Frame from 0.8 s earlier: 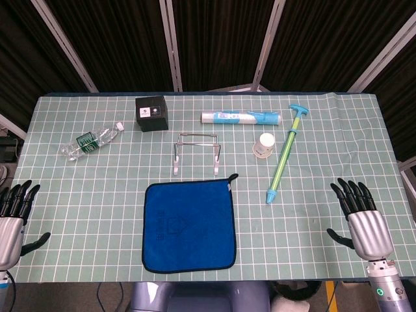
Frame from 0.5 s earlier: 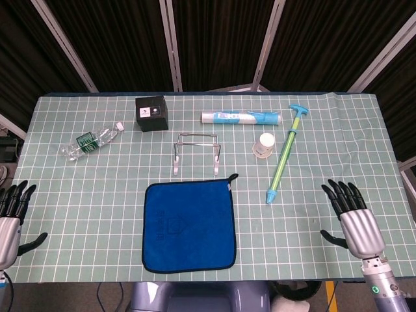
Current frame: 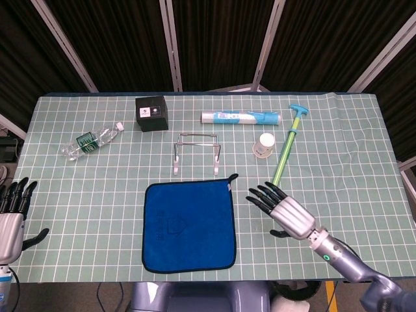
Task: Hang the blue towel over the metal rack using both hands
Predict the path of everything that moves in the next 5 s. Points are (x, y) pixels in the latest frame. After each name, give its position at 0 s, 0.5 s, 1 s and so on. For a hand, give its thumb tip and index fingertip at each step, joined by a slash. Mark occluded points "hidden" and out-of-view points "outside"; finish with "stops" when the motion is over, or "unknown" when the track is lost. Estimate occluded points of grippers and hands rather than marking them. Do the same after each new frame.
left robot hand: (48, 229)/(36, 182) (50, 228)/(40, 181) (51, 227)/(42, 180) (51, 226)/(42, 179) (51, 227)/(42, 180) (51, 227)/(43, 180) (53, 227)/(46, 180) (74, 226)/(76, 187) (110, 223)/(124, 200) (132, 224)/(144, 207) (143, 226)/(158, 211)
right robot hand: (270, 232)/(246, 198) (247, 228)/(216, 206) (236, 226)/(205, 205) (229, 223)/(199, 204) (224, 222)/(199, 205) (220, 220)/(202, 207) (217, 219)/(210, 211) stops

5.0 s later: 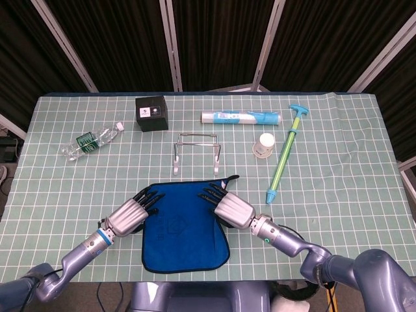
blue towel: (186, 226) (186, 226) (186, 226) (187, 226) (186, 214) (181, 172) (176, 141) (177, 146) (183, 154) (184, 156) (185, 157)
left robot hand: (143, 226)/(158, 211) (146, 225)/(160, 212) (149, 224)/(161, 212) (153, 222)/(162, 214) (155, 207)/(163, 199) (142, 168)/(151, 154) (136, 133)/(144, 120) (136, 137)/(142, 123) (142, 148)/(147, 134) (144, 150)/(149, 137) (141, 153)/(144, 130)
right robot hand: (218, 218)/(211, 211) (218, 218)/(212, 211) (219, 218)/(212, 211) (219, 218)/(213, 211) (216, 205)/(209, 198) (220, 161)/(216, 153) (219, 131)/(215, 122) (222, 132)/(219, 125) (226, 144)/(224, 136) (227, 146)/(225, 139) (231, 155)/(225, 134)

